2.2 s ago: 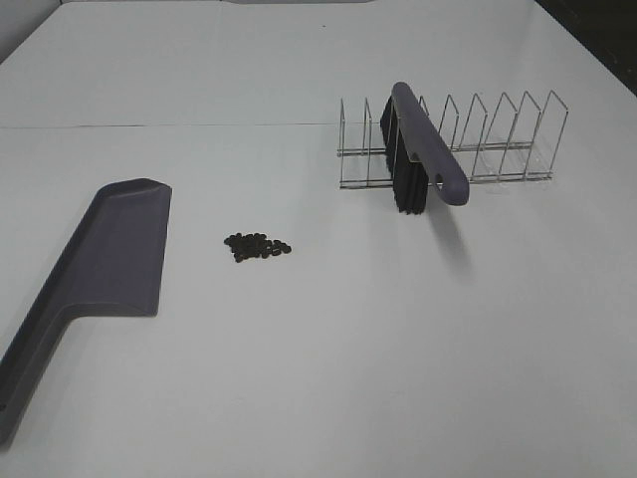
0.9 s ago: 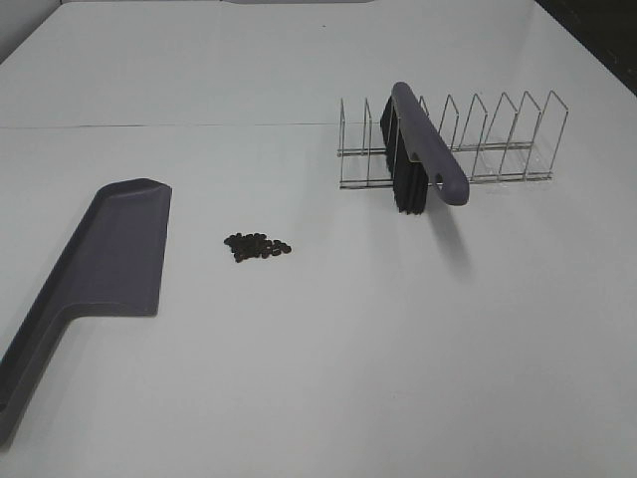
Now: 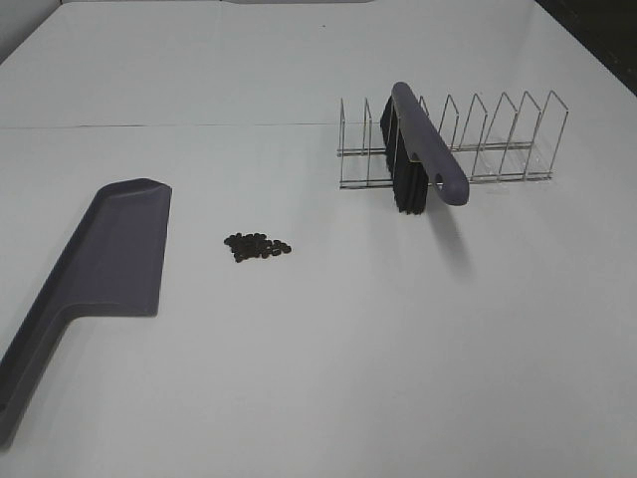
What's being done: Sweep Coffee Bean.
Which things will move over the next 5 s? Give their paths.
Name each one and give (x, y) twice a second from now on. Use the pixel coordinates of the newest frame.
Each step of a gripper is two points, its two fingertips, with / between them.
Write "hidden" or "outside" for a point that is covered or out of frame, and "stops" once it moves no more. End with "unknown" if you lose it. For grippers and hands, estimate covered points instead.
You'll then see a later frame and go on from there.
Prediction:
left gripper: outside outside outside outside outside outside outside outside outside (51, 332)/(0, 327) (71, 334)/(0, 330)

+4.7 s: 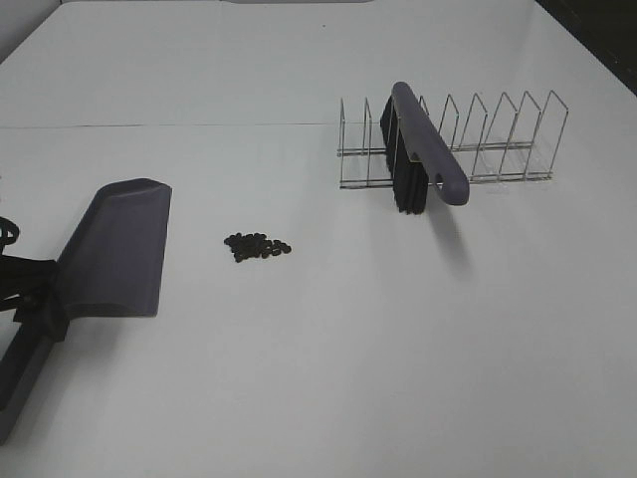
purple-gray dustpan: (97, 279) (97, 279) (97, 279) (93, 278) (86, 275) (86, 261) (90, 247) (94, 254) (98, 262) (101, 269) (102, 276)
left gripper: (60, 341)/(0, 336) (77, 331)/(0, 327) (71, 341)/(0, 337) (54, 349)/(13, 345) (39, 350)/(10, 344) (24, 336)/(0, 327) (20, 319)/(0, 308) (24, 325)/(2, 313) (27, 330)/(3, 318) (28, 336)/(3, 324) (26, 342)/(2, 330)

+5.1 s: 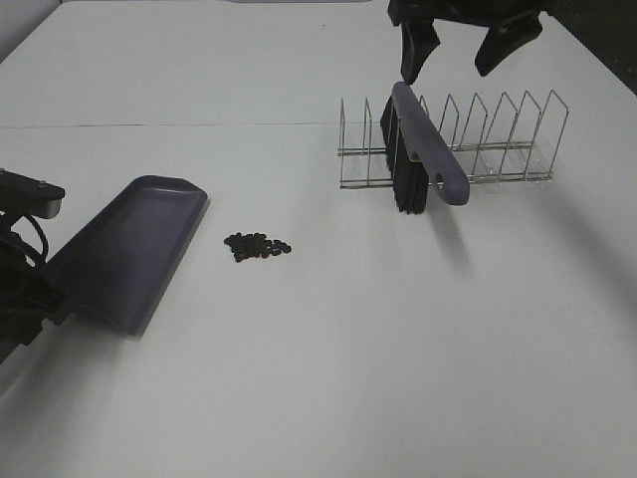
purple-gray dustpan: (102, 278) (103, 276) (103, 275) (101, 279) (101, 280) (101, 280) (101, 280) (97, 283) (106, 285) (121, 285) (136, 285)
purple-gray brush with black bristles: (419, 150) (419, 150) (419, 150) (419, 150) (420, 149) (424, 133) (450, 82) (496, 46) (482, 86) (435, 159) (388, 232)
left gripper: (26, 344)/(2, 332) (29, 344)/(4, 332) (32, 344)/(8, 332) (30, 349)/(6, 337) (30, 350)/(5, 338) (30, 350)/(5, 338) (28, 350)/(4, 338) (22, 352)/(1, 340) (31, 351)/(10, 339) (48, 348)/(24, 336) (66, 346)/(39, 333)
right gripper: (408, 84)/(482, 75) (393, 142)/(460, 139) (391, 163)/(452, 157) (400, 160)/(451, 154) (409, 156)/(442, 150) (412, 140)/(442, 133) (434, 86)/(468, 77) (477, 52)/(517, 39) (461, 95)/(499, 80) (412, 170)/(445, 155) (362, 245)/(391, 229)

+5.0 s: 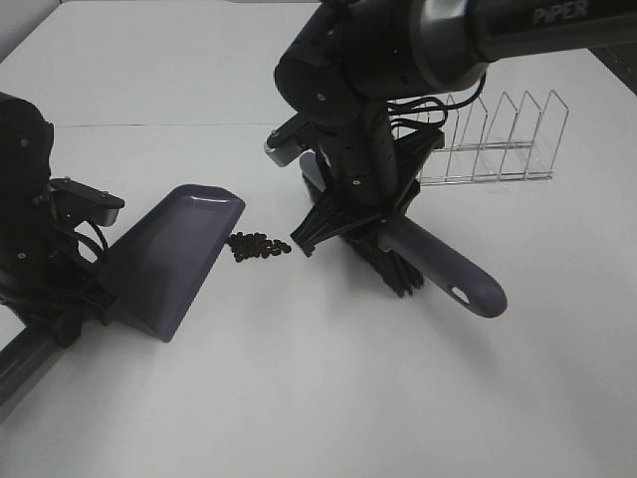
purple-gray dustpan: (136, 285) (136, 286) (137, 287) (138, 288) (140, 287) (142, 286) (143, 285) (144, 274) (147, 269) (149, 259) (153, 253)
purple-gray brush with black bristles: (388, 232) (307, 252) (231, 265) (202, 260) (212, 219) (229, 168) (246, 117) (330, 98) (439, 98) (513, 235) (499, 277)
pile of dark coffee beans: (256, 246) (252, 247) hidden hidden hidden hidden (133, 265) (133, 256) (134, 252) (136, 245) (140, 240)
left gripper: (66, 346)/(39, 333) (67, 348)/(40, 335) (68, 351)/(41, 338) (70, 354)/(42, 340) (74, 354)/(45, 341) (78, 354)/(49, 341) (82, 354)/(52, 342) (92, 345)/(61, 336) (99, 341)/(66, 334) (108, 330)/(73, 325) (115, 323)/(80, 318)
right gripper: (362, 245)/(391, 229) (287, 264)/(315, 248) (209, 271)/(240, 258) (179, 271)/(210, 256) (189, 231)/(221, 216) (207, 182)/(241, 166) (226, 132)/(260, 116) (304, 109)/(345, 92) (401, 107)/(451, 88) (493, 247)/(542, 227) (469, 276)/(512, 263)

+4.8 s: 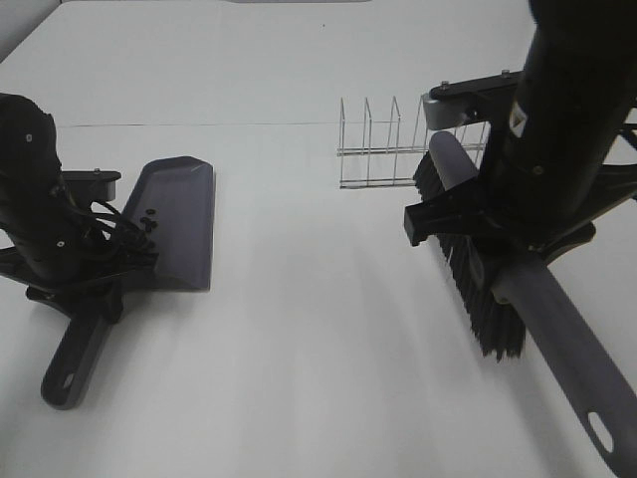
purple-gray brush with black bristles: (514, 291) (478, 257) (473, 255) (471, 247) (461, 237) (440, 220) (426, 200) (404, 169) (399, 157) (398, 155) (394, 159)
left gripper: (113, 323)/(79, 318) (118, 323)/(83, 318) (123, 326)/(81, 322) (132, 326)/(69, 326) (119, 272)/(40, 272) (93, 218)/(8, 215) (85, 225)/(0, 223) (82, 231)/(0, 228) stops
right gripper: (482, 290)/(529, 275) (450, 254)/(487, 246) (444, 252)/(480, 243) (442, 245)/(478, 236) (434, 238)/(469, 229) (415, 227)/(448, 217) (403, 209)/(434, 198) (384, 177)/(415, 171) (382, 166)/(412, 159) (382, 165)/(412, 158) (370, 161)/(423, 156)

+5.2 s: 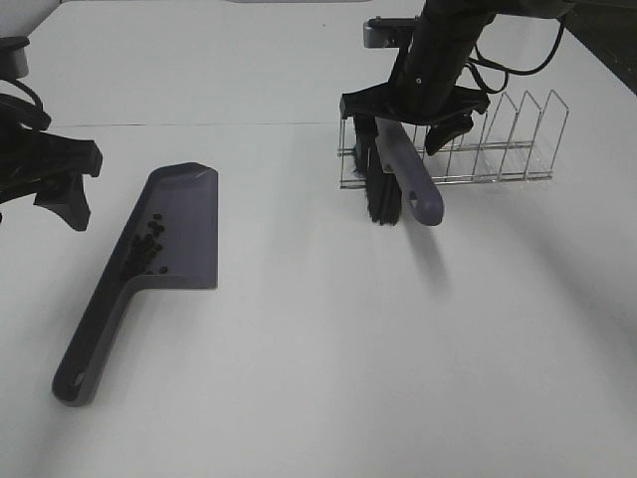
right gripper: (362, 158)/(430, 154) (398, 117)/(472, 112) (433, 75)/(515, 70) (487, 106)/(555, 100) (555, 185)/(595, 179) (623, 264)/(634, 259) outside outside outside outside outside

